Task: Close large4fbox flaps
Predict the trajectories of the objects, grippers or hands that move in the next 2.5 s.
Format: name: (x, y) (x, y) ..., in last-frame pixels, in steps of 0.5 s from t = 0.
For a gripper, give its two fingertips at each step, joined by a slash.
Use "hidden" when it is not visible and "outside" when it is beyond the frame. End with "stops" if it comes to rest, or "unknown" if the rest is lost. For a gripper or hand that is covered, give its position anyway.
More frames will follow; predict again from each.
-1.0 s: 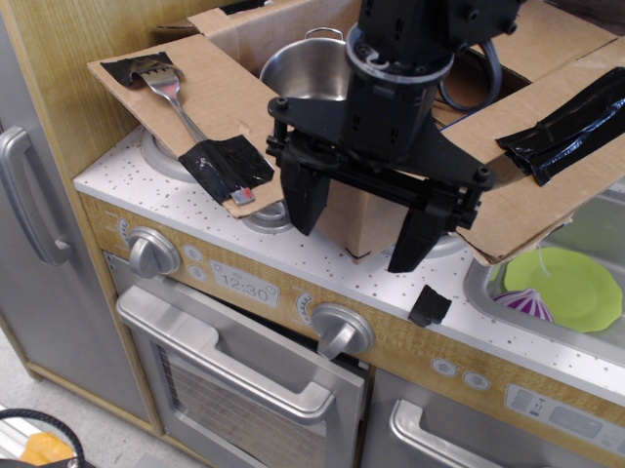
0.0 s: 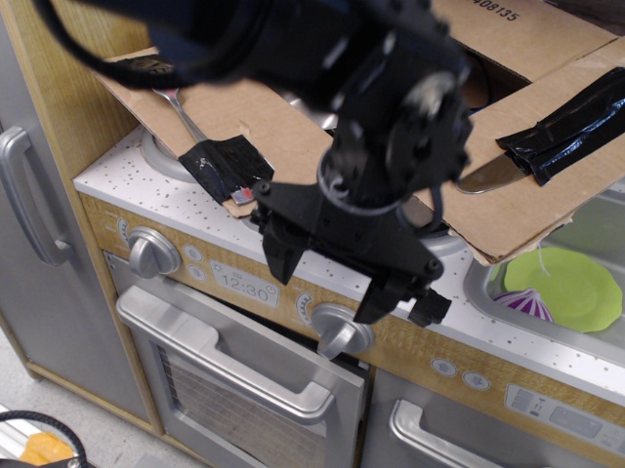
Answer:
cardboard flap with taped fork: (213, 125) (213, 123) hidden hidden hidden (324, 64)
black robot gripper: (282, 282)/(362, 322) (259, 268)/(330, 311) (230, 205)/(294, 257) (294, 159)/(356, 209) (358, 114)/(418, 161) (409, 77)/(468, 123)

